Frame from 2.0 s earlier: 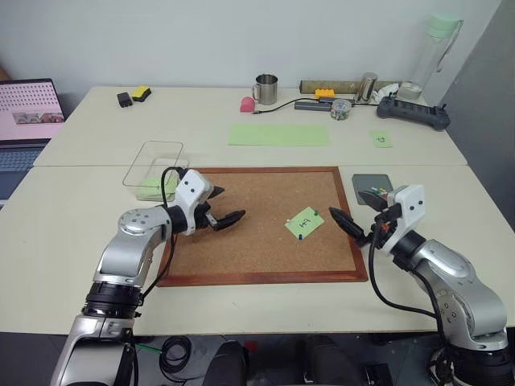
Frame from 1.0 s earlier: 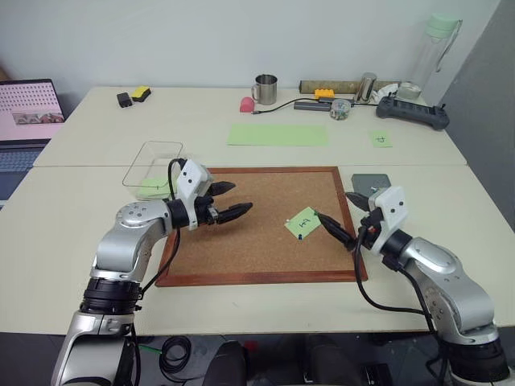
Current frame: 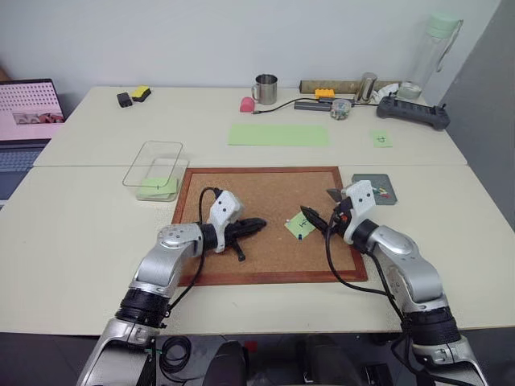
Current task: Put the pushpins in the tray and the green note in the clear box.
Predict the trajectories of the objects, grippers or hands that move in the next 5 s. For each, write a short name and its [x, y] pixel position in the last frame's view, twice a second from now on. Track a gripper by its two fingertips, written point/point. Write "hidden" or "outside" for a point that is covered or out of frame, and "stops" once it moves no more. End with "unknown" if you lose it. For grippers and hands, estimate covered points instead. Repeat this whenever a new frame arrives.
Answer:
green pushpin: hidden [316, 212] [316, 212] [311, 204] hidden hidden hidden [373, 188] stops
blue pushpin: [300, 237] [300, 237] [300, 237] [300, 237] [300, 237] [300, 237] [300, 237] [300, 237] [299, 233] [295, 221] [305, 204]
right gripper: [300, 206]/[326, 190] [298, 216]/[323, 201] [307, 215]/[314, 210] [309, 203]/[311, 201] [334, 196]/[336, 193] [359, 188]/[361, 186] [344, 200]/[353, 191] [297, 232]/[313, 214] [284, 238]/[295, 223] [289, 222]/[294, 217] [303, 204]/[305, 200]

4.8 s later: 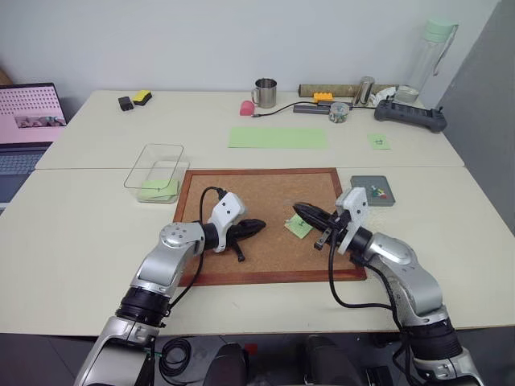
green paper note: [303, 222] [302, 222] [302, 222] [302, 222] [302, 222] [302, 221] [305, 214] [318, 189] [328, 172] [323, 185] [310, 220]
blue pushpin: [295, 207] [319, 200] [343, 193] [362, 188] hidden [362, 188] [362, 188] [364, 189] stops
left gripper: [266, 224]/[265, 223] [265, 224]/[264, 222] [265, 224]/[264, 222] [265, 224]/[263, 222] [264, 225]/[262, 222] [263, 225]/[262, 223] [263, 224]/[262, 221] [265, 217]/[264, 215] [275, 204]/[269, 199] [287, 196]/[271, 184] [297, 201]/[278, 185]
right gripper: [293, 207]/[295, 203] [317, 199]/[319, 195] [342, 192]/[344, 187] [346, 193]/[352, 185] [289, 217]/[308, 202] [276, 221]/[287, 211] [281, 214]/[283, 212] [291, 189]/[294, 186] [299, 171]/[302, 168] [295, 193]/[297, 190] [282, 223]/[284, 220]

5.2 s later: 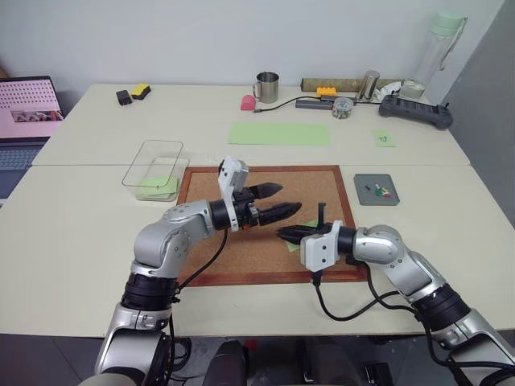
green paper note: [303, 236] [292, 183] [283, 175] [273, 168] [264, 160] [257, 153] [218, 137] [276, 187] [283, 189] [256, 171] [183, 124]
white pushpin: hidden [305, 167] [298, 158] [297, 155] [296, 153] [296, 151] hidden hidden hidden hidden hidden
left gripper: [302, 204]/[283, 187] [282, 185]/[262, 174] [294, 191]/[277, 181] [284, 184]/[273, 177] [275, 176]/[269, 172] [267, 169]/[265, 167] [227, 154]/[224, 152] [278, 201]/[276, 199] [285, 205]/[283, 202] [259, 187]/[257, 184] [192, 141]/[189, 139]
right gripper: [276, 233]/[278, 230] [301, 167]/[303, 163] [293, 158]/[295, 154] [292, 155]/[295, 152] [292, 153]/[294, 149] [291, 150]/[294, 147] [307, 150]/[309, 146] [383, 187]/[385, 183] [371, 174]/[373, 171] [351, 171]/[359, 163] [311, 165]/[330, 145]

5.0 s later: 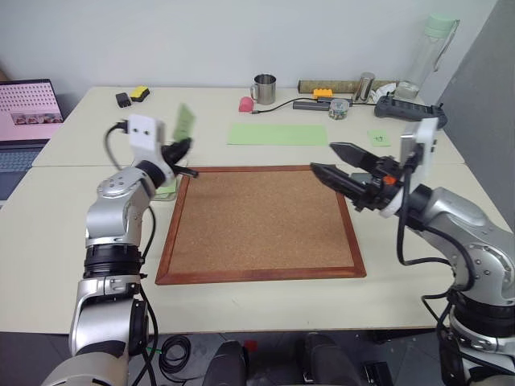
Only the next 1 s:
green paper note: [183, 124] [164, 179] [164, 182]
left gripper: [192, 141]/[189, 139] [164, 141]/[148, 142] [217, 157]/[179, 146]
right gripper: [311, 165]/[330, 145] [286, 175]/[306, 153] [308, 179]/[329, 156]

